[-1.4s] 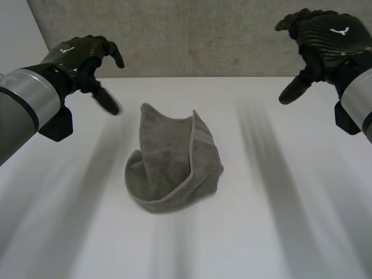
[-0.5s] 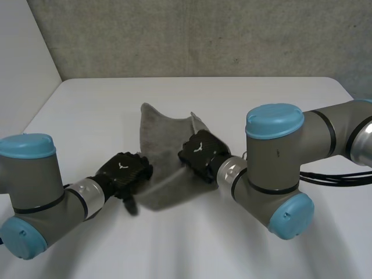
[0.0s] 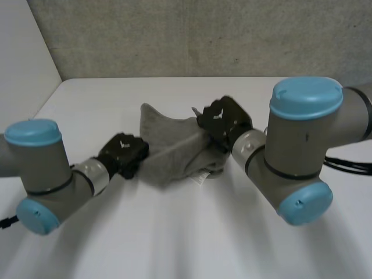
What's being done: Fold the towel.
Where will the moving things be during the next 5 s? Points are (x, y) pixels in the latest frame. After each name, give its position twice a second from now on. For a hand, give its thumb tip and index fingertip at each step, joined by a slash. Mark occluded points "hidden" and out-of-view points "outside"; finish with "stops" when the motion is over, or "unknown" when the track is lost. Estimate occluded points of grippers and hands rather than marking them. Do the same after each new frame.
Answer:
grey towel: (180, 148) (199, 145) (218, 141) (226, 140) (226, 142) (226, 144) (226, 144) (226, 144) (229, 146) (235, 150) (240, 153)
left hand: (137, 170)/(145, 156) (137, 168)/(145, 148) (136, 167)/(144, 141) (144, 169)/(151, 144) (156, 173)/(162, 154) (169, 177)/(173, 164) (173, 178)/(176, 168) (172, 182)/(177, 168) (180, 182)/(189, 163) (193, 178)/(207, 154) (205, 172)/(221, 144)
right hand: (210, 135)/(201, 125) (211, 160)/(202, 152) (212, 185)/(203, 179) (218, 192)/(207, 181) (226, 186)/(213, 167) (234, 181)/(219, 152) (236, 175)/(223, 147) (236, 173)/(224, 150) (247, 184)/(235, 166) (266, 202)/(252, 188) (283, 218)/(268, 207)

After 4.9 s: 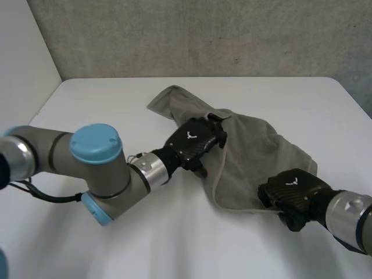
grey towel: (239, 152) (242, 156) (244, 160) (246, 162) (247, 151) (235, 121) (186, 124) (178, 126) (170, 129) (173, 145) (172, 151)
left hand: (204, 175)/(221, 146) (207, 159)/(220, 137) (211, 142)/(219, 127) (213, 128)/(218, 118) (192, 116)/(198, 106) (100, 78)/(105, 64) (41, 50)/(52, 26) (63, 94)/(71, 76) (86, 138)/(91, 125) (92, 154)/(100, 126) (83, 161)/(90, 130)
right hand: (281, 216)/(267, 205) (289, 223)/(274, 212) (296, 230)/(282, 220) (303, 231)/(288, 222) (307, 189)/(292, 180) (320, 69)/(309, 59) (324, 36)/(320, 14) (285, 87)/(278, 69) (247, 138)/(235, 123) (251, 178)/(239, 164) (252, 195)/(240, 182)

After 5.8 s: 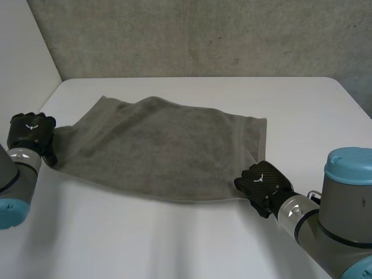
grey towel: (166, 150) (164, 146) (169, 151) (169, 152) (168, 153) (170, 148) (176, 140) (178, 155) (180, 157) (180, 153) (180, 153)
left hand: (52, 163)/(53, 139) (70, 164)/(80, 126) (80, 201)/(101, 168) (79, 203)/(103, 170) (86, 194)/(103, 161) (86, 173)/(91, 162) (75, 156)/(81, 144) (67, 140)/(72, 129) (91, 136)/(96, 126) (98, 129)/(102, 110) (93, 141)/(97, 107)
right hand: (251, 201)/(238, 187) (271, 183)/(262, 169) (286, 173)/(277, 158) (284, 176)/(274, 159) (282, 177)/(273, 160) (282, 177)/(274, 160) (296, 157)/(287, 141) (308, 151)/(296, 139) (279, 128)/(270, 116) (269, 122)/(262, 107) (276, 137)/(264, 109)

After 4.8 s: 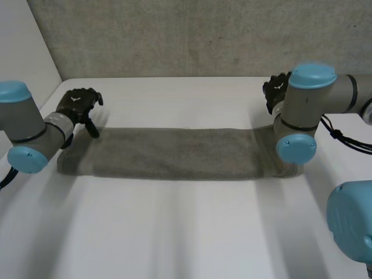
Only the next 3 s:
grey towel: (180, 153) (180, 153) (186, 153) (192, 153) (214, 155) (197, 158) (192, 159)
left hand: (96, 136)/(101, 104) (88, 148)/(92, 112) (90, 158)/(93, 122) (92, 168)/(94, 133) (93, 172)/(96, 135) (96, 174)/(101, 137) (124, 184)/(135, 146)
right hand: (271, 113)/(265, 93) (283, 172)/(262, 132) (294, 167)/(279, 138) (305, 161)/(296, 144) (261, 111)/(250, 95) (237, 155)/(219, 123) (253, 184)/(240, 154)

